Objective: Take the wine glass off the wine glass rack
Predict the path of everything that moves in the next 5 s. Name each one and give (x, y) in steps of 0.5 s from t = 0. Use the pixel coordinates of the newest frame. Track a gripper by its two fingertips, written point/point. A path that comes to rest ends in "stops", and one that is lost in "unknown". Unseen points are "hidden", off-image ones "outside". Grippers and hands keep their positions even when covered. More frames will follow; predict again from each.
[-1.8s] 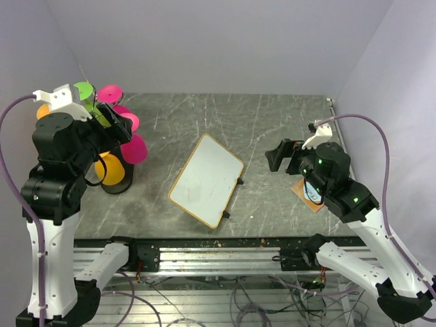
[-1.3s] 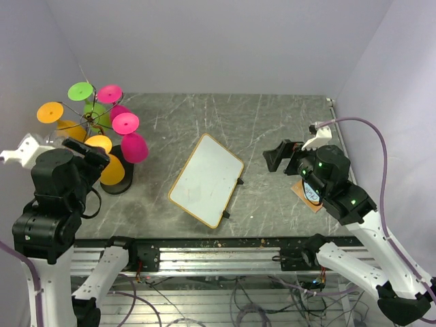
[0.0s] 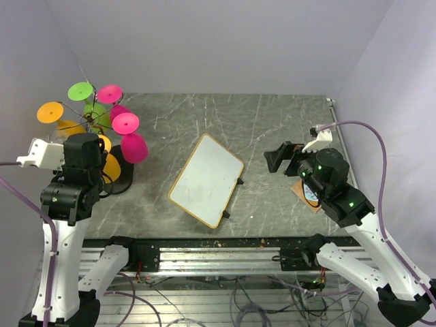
orange plastic wine glass: (105, 161) (103, 162) (101, 163) (97, 167) (95, 168) (95, 165) (94, 162) (92, 160) (98, 157) (109, 158) (122, 161)
robot's left gripper: (91, 161)/(95, 148) (93, 156)/(94, 150) (92, 152)/(93, 149) (91, 149)/(91, 148) (88, 149)/(88, 149) (86, 146)/(86, 146) (81, 144)/(81, 144) (77, 143)/(77, 143) (80, 141)/(80, 141) (95, 136)/(95, 136) (101, 144)/(101, 144)

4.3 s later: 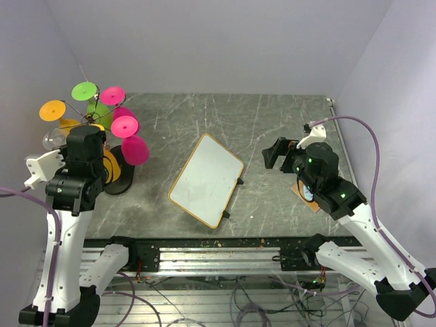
orange plastic wine glass: (103, 156) (116, 160) (129, 163) (148, 145) (165, 137) (173, 138) (195, 132) (225, 127) (272, 140) stops
robot's left gripper: (87, 138)/(87, 138) (99, 137)/(99, 137) (108, 150)/(108, 150) (128, 141)/(128, 141) (141, 138)/(141, 138) (144, 141)/(144, 141) (150, 142)/(142, 141) (143, 151)/(142, 148) (127, 146)/(138, 139) (120, 150)/(135, 143) (114, 154)/(131, 147)
robot's right gripper: (264, 150)/(288, 152) (264, 150)/(288, 152) (253, 153)/(275, 152) (210, 158)/(217, 154) (197, 157)/(194, 150) (197, 144)/(191, 140) (209, 143)/(209, 143) (231, 125)/(231, 125) (267, 141)/(268, 141) (267, 138)/(268, 138) (264, 139)/(265, 139)

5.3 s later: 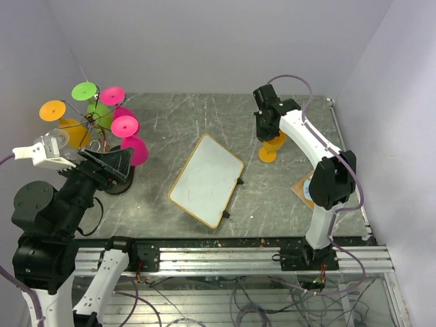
pink plastic wine glass: (131, 142) (131, 142) (131, 142) (131, 142) (131, 142) (131, 142) (130, 143) (125, 146) (118, 149) (115, 148) (116, 145)
robot's left gripper: (113, 153)/(131, 147) (113, 153)/(132, 146) (118, 134)/(139, 123) (105, 135)/(122, 117) (110, 136)/(121, 120) (116, 139)/(123, 126) (117, 137)/(121, 128) (117, 134)/(119, 130) (117, 129)/(117, 128) (115, 126)/(115, 126) (112, 123)/(112, 123)
robot's right gripper: (262, 141)/(263, 141) (257, 137)/(271, 136) (249, 147)/(273, 145) (266, 144)/(289, 144) stops

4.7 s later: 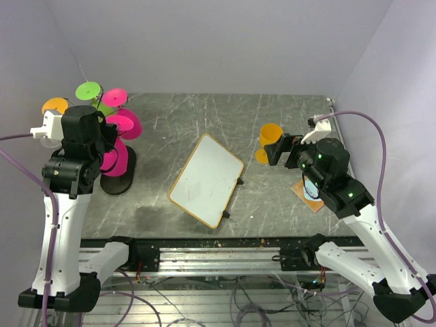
pink plastic wine glass: (115, 147) (117, 144) (119, 142) (121, 141) (132, 139) (149, 133) (167, 126) (180, 126) (183, 132) (185, 138) (205, 132)
robot's left gripper: (114, 125)/(114, 125) (110, 121)/(110, 121) (108, 119)/(108, 119) (109, 119)/(109, 119) (119, 119)/(119, 119) (145, 122)/(145, 122) (158, 122)/(158, 122) (158, 128)/(158, 128) (152, 138)/(152, 138) (148, 140)/(148, 140) (159, 136)/(148, 140)
robot's right gripper: (266, 146)/(290, 144) (266, 146)/(290, 144) (266, 146)/(290, 144) (266, 146)/(291, 144) (266, 147)/(290, 145) (258, 146)/(281, 145) (236, 145)/(251, 144) (226, 141)/(223, 138) (216, 138)/(206, 131) (214, 140)/(207, 136) (228, 140)/(228, 139)

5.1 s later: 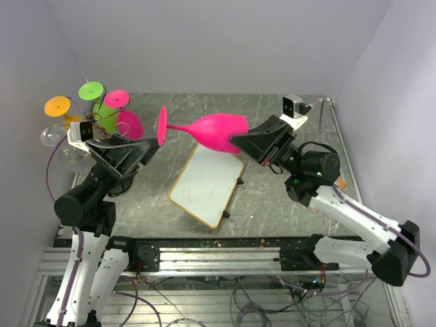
pink plastic wine glass: (208, 131) (278, 125) hidden (310, 157) (300, 157) (298, 156) stops
robot's left gripper: (160, 137)/(148, 141) (163, 135)/(160, 135) (147, 129)/(154, 130) (144, 133)/(154, 132) (141, 135)/(152, 134) (138, 140)/(150, 136) (130, 131)/(145, 124) (119, 113)/(140, 101) (107, 109)/(122, 94) (103, 112)/(113, 96) (103, 107)/(111, 95)
robot's right gripper: (230, 136)/(229, 135) (280, 121)/(280, 121) (311, 145)/(311, 145) (301, 146)/(302, 146) (297, 147)/(298, 147) (292, 140)/(302, 151) (304, 127)/(322, 146) (299, 136)/(321, 147) (296, 144)/(320, 149) (299, 145)/(325, 151) (300, 145)/(326, 151)

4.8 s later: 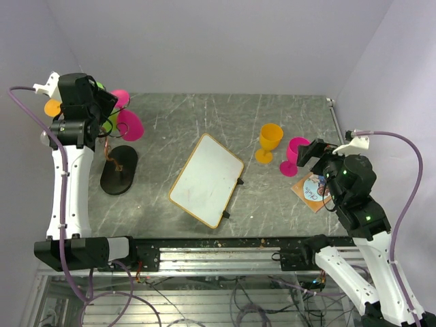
robot's left gripper: (104, 110)/(113, 96) (104, 106)/(110, 96) (105, 104)/(109, 99) (107, 101)/(109, 98) (111, 95)/(111, 95) (113, 95)/(113, 95) (115, 96)/(115, 96) (118, 99)/(118, 99) (116, 98)/(116, 98) (105, 98)/(105, 98) (95, 95)/(95, 95)

